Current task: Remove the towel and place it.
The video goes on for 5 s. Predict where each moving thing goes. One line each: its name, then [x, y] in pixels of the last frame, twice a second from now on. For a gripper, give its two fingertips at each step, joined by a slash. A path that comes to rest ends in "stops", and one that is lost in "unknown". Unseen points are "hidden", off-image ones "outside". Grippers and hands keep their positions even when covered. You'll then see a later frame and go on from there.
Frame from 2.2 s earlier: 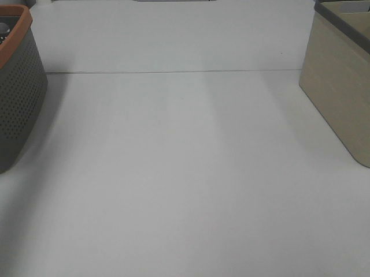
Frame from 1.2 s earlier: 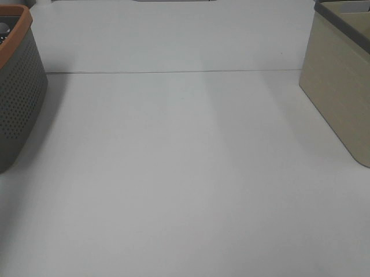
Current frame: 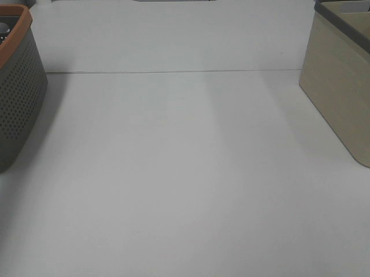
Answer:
dark grey towel: hidden hidden hidden hidden [3, 24] [7, 18] [43, 13] [106, 15] [134, 40] [160, 63] [167, 71]

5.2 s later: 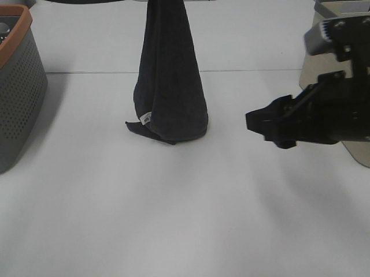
dark grey towel: [169, 74] [160, 68] [163, 68] [166, 68] [168, 68] [165, 67] [162, 66] [152, 63] [130, 57] [135, 59] [156, 54]
right gripper: [247, 124]/[247, 117] [162, 119]/[168, 112] [151, 106]/[158, 99] [146, 91]/[153, 86] [141, 81]/[149, 77] [138, 94]/[144, 89] [136, 107]/[139, 101] [135, 101]/[135, 95] [131, 82]/[130, 76] [159, 93]/[156, 86] [210, 61]/[207, 55]

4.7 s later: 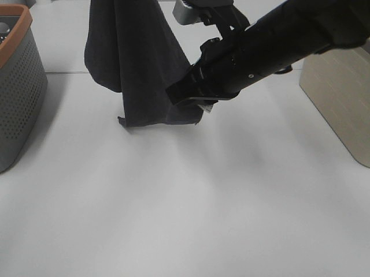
dark grey towel: [140, 61] [165, 50] [188, 48] [174, 39] [186, 31] [182, 55] [180, 82] [180, 109] [180, 126] [181, 136] [182, 137]
left gripper: outside outside outside outside outside outside [112, 79]/[112, 74] [109, 127]/[108, 121] [112, 143]/[111, 138] [112, 141]/[110, 136] [117, 97]/[116, 91]
right gripper: [172, 99]/[168, 92] [229, 42]/[226, 36] [284, 13]/[282, 8] outside outside outside [253, 72]/[252, 68] [250, 133]/[249, 129] [250, 162]/[249, 158] [250, 179]/[253, 172] [258, 161]/[263, 153]

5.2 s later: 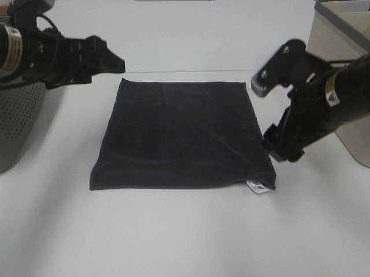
right gripper: [264, 144]/[267, 136] [267, 48]/[263, 36] [279, 9]/[276, 2] outside outside [362, 69]/[357, 59] outside outside outside outside outside

